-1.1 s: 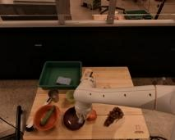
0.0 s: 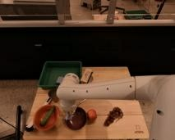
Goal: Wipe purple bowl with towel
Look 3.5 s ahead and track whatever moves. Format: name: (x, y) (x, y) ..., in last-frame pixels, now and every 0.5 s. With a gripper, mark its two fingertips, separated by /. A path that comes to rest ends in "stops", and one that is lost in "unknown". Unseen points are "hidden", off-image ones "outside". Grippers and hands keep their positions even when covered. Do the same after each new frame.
small gray towel: (68, 117) (72, 125) (79, 121) (75, 121) (70, 122) (69, 122) (78, 123) (80, 118)
robot's right gripper: (69, 116)/(68, 116) (73, 124)/(71, 124) (80, 121)/(78, 121) (79, 112)/(78, 112) (70, 113)/(69, 113) (69, 122)/(68, 122) (80, 123)/(79, 123) (81, 116)/(80, 116)

